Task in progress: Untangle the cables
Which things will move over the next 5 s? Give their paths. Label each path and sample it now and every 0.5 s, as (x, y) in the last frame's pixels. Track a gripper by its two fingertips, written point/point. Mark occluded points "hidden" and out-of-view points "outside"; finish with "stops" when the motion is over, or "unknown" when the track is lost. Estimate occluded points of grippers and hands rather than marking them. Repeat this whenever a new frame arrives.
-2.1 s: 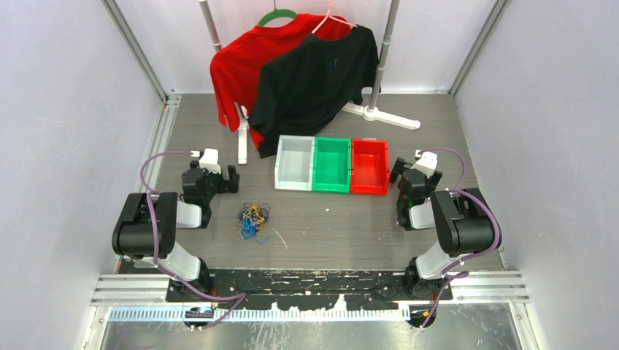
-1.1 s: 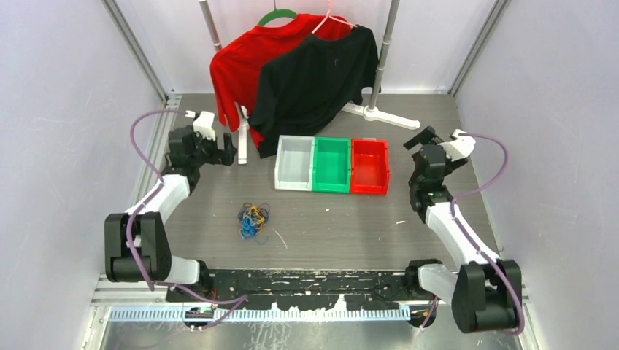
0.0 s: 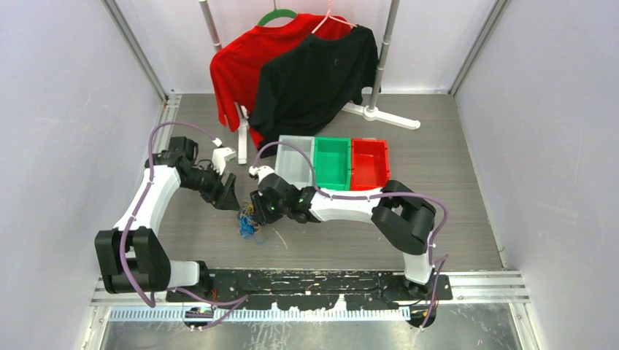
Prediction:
blue cable: (248, 226) (246, 225) (264, 230) (260, 227) (256, 223) (260, 224) (257, 223) (248, 219) stops
long orange cable: (252, 214) (252, 215) (263, 218) (262, 215) (261, 211) (268, 214) (267, 214) (260, 213) stops
brown cable: (254, 216) (253, 217) (266, 222) (263, 219) (262, 216) (271, 215) (269, 216) (262, 216) stops
short orange cable: (251, 214) (252, 215) (263, 218) (262, 215) (261, 211) (268, 215) (266, 216) (259, 215) stops
robot's left gripper: (229, 198)/(239, 207) (230, 199)/(240, 208) (235, 201)/(243, 209) (247, 203)/(253, 212) (250, 205)/(251, 206) (248, 199)/(253, 207) (254, 203)/(260, 210) (254, 202)/(254, 203) (255, 201)/(255, 201) stops
robot's right gripper: (255, 219)/(261, 216) (258, 214)/(258, 214) (265, 211)/(265, 211) (254, 205)/(254, 205) (255, 198)/(256, 198) (264, 194)/(264, 194) (247, 178)/(247, 178) (244, 176)/(244, 176) (254, 187)/(256, 186) (262, 201)/(273, 194) (257, 200)/(267, 195)

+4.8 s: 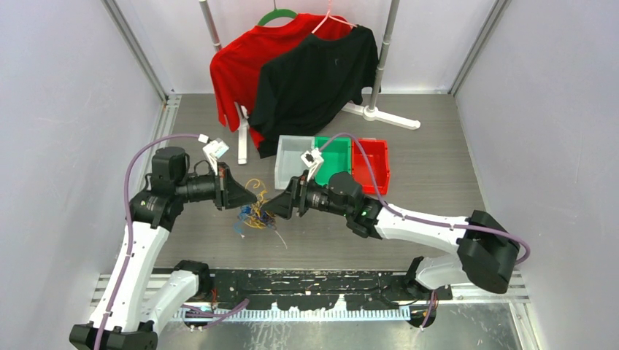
blue cable: (248, 217) (247, 218) (245, 219) (253, 211) (253, 210) (267, 211) (250, 216) (255, 232) (251, 227) (257, 222) (262, 224)
long orange cable: (257, 210) (256, 210) (254, 207) (265, 205) (255, 215) (263, 215) (252, 216) (251, 206) (245, 193) (244, 184) (247, 186)
brown cable: (262, 217) (258, 215) (259, 217) (269, 213) (254, 222) (259, 222) (256, 227) (258, 227) (260, 224) (264, 219) (269, 221)
short orange cable: (256, 216) (256, 216) (254, 215) (268, 210) (255, 221) (262, 221) (253, 225) (255, 227) (259, 226) (263, 220) (268, 221)
robot's left gripper: (256, 197)/(257, 197) (257, 195)/(257, 195) (253, 184)/(254, 185) (249, 181)/(250, 182) (252, 181)/(253, 182) (251, 177)/(251, 177) (250, 169)/(250, 169) (245, 148)/(245, 149) (222, 111)/(222, 112) (190, 58)/(191, 58) (204, 101)/(205, 101)
robot's right gripper: (263, 206)/(274, 199) (253, 197)/(258, 195) (273, 204)/(274, 204) (276, 194)/(294, 186) (246, 205)/(259, 188) (238, 195)/(241, 191) (238, 199)/(240, 196) (245, 208)/(249, 204) (250, 213)/(260, 207) (249, 215)/(262, 208) (258, 216)/(277, 204)

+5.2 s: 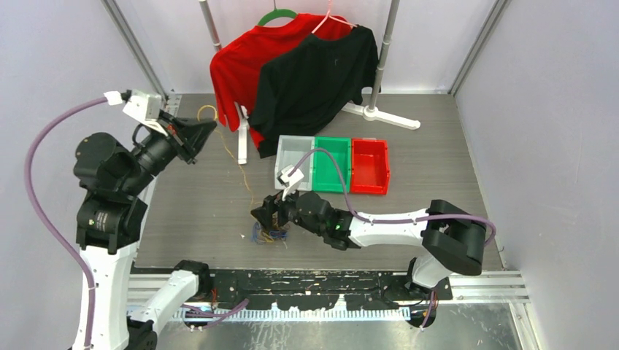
blue cable: (264, 232) (261, 235) (256, 240) (286, 216) (288, 219) (269, 221) (255, 221) (251, 220) (251, 211) (253, 211) (257, 214)
long orange cable: (252, 197) (245, 213) (240, 223) (260, 212) (270, 215) (256, 218) (245, 224) (243, 217) (238, 208) stops
brown cable: (271, 229) (268, 233) (264, 242) (289, 222) (289, 224) (269, 222) (255, 225) (255, 217) (258, 203) (259, 198) (259, 197)
short orange cable: (269, 229) (261, 232) (255, 242) (281, 219) (283, 221) (261, 222) (248, 227) (245, 218) (245, 208) (248, 206) (253, 208)
robot's left gripper: (215, 118)/(215, 119) (203, 137)/(204, 137) (202, 146)/(203, 146) (188, 158)/(188, 159) (205, 184)/(222, 197) (244, 200)/(250, 213) (248, 209)/(252, 218) (247, 205)/(247, 205) (246, 189)/(246, 189) (249, 186)/(249, 186) (247, 172)/(248, 173)
robot's right gripper: (253, 211)/(270, 198) (262, 224)/(276, 215) (267, 240)/(271, 237) (292, 218)/(292, 218) (295, 217)/(296, 217) (265, 214)/(265, 214) (253, 215)/(253, 215) (263, 215)/(263, 215) (263, 213)/(277, 203) (251, 194)/(270, 185) (257, 191)/(266, 187)

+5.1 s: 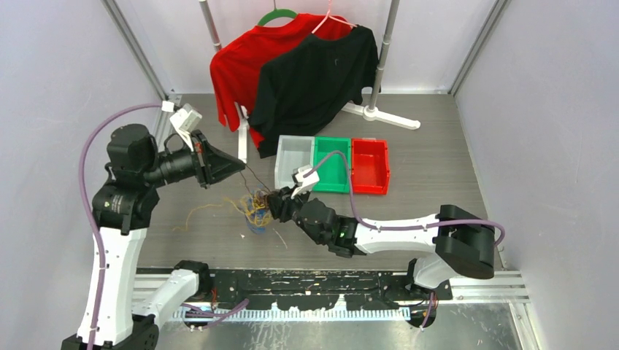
blue cable: (258, 216) (278, 228) (277, 227) (278, 221) (279, 218) (279, 219) (280, 219) (282, 224) (289, 234) (289, 224) (295, 215)
long orange cable: (236, 212) (249, 221) (250, 222) (251, 229) (250, 234) (248, 231) (248, 229) (250, 227) (251, 235) (251, 232) (253, 230)
brown cable: (259, 196) (262, 185) (233, 152) (207, 141) (207, 154) (240, 186) (256, 197) (265, 200) (264, 207) (264, 205) (264, 202)
short orange cable: (254, 209) (275, 219) (279, 219) (277, 224) (275, 226) (273, 221) (274, 219) (275, 219) (275, 230) (275, 224) (267, 221)
robot's left gripper: (244, 163)/(244, 163) (217, 128)/(217, 128) (145, 54)/(146, 54) outside (77, 17)/(78, 17) (195, 133)/(196, 134) (214, 176)/(234, 198) (254, 201)/(263, 226) (272, 196)/(279, 217) (276, 207)/(277, 209) (247, 200)/(248, 200)
robot's right gripper: (266, 195)/(273, 192) (284, 205)/(292, 202) (285, 211)/(295, 208) (287, 215)/(300, 212) (286, 215)/(306, 208) (285, 225)/(302, 220) (290, 234)/(298, 232) (287, 221)/(287, 221) (288, 222)/(288, 221) (292, 208)/(292, 208) (319, 209)/(319, 209)

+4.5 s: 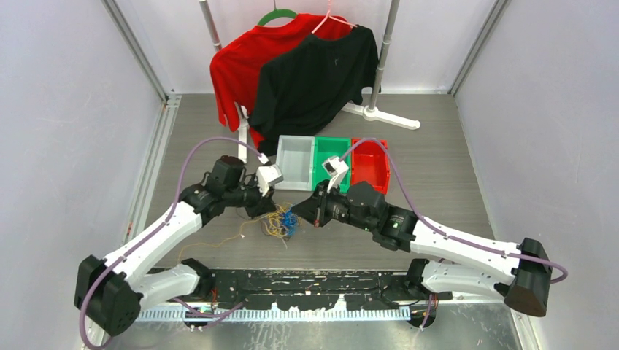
blue cable: (288, 222) (296, 215) (299, 208) (311, 195) (389, 204) (293, 203) (279, 206) (282, 212) (282, 218) (278, 223) (272, 231)
long orange cable: (251, 231) (253, 230) (253, 227) (248, 222) (367, 234) (311, 247) (304, 254) stops
brown cable: (264, 204) (263, 202) (262, 199) (258, 196) (350, 222) (310, 225) (295, 227) stops
short orange cable: (275, 222) (267, 221) (258, 218) (244, 211) (220, 215) (221, 218) (221, 219) (221, 219) (218, 216) (217, 193) (232, 168)
robot's left gripper: (275, 207)/(276, 208) (247, 199)/(247, 200) (215, 208)/(216, 208) (199, 209)/(199, 209) (191, 185)/(207, 200) (221, 166)/(233, 192) (249, 191)/(253, 220) (221, 199)/(232, 216) (215, 198)/(227, 207) (212, 190)/(212, 190) (224, 153)/(224, 153)
robot's right gripper: (292, 208)/(293, 208) (320, 209)/(321, 209) (350, 193)/(351, 193) (379, 169)/(379, 169) (374, 166)/(374, 166) (298, 171)/(299, 171) (274, 173)/(274, 173) (304, 169)/(305, 169) (289, 206)/(289, 206) (288, 205)/(288, 205) (257, 207)/(278, 200)

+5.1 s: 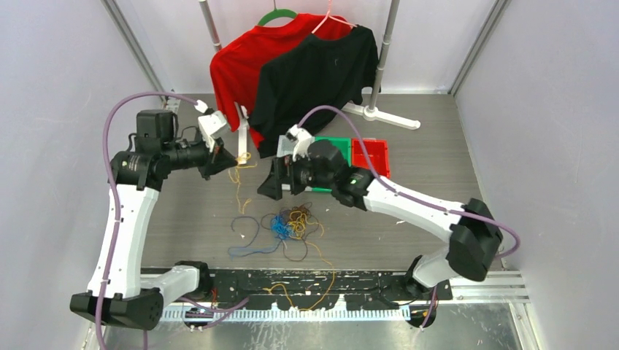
short orange cable: (241, 179) (250, 186) (258, 193) (266, 188) (325, 164) (368, 166) (368, 168) (368, 171) (367, 171) (367, 169) hidden
robot's left gripper: (237, 161)/(237, 161) (253, 170)/(253, 171) (257, 183)/(257, 184) (256, 183)/(256, 184) (245, 165)/(256, 194) (241, 166)/(255, 194) (241, 168)/(254, 196) (241, 169)/(254, 197) (239, 173)/(252, 201) (231, 201)/(241, 225) (234, 209)/(243, 224)
robot's right gripper: (258, 191)/(279, 182) (265, 204)/(275, 184) (261, 193)/(266, 178) (259, 179)/(259, 179) (320, 148)/(320, 148) (375, 142)/(375, 143) (369, 147)/(369, 147) (363, 151)/(363, 151) (361, 149)/(373, 152) (322, 164)/(342, 163) (330, 178)/(341, 178)

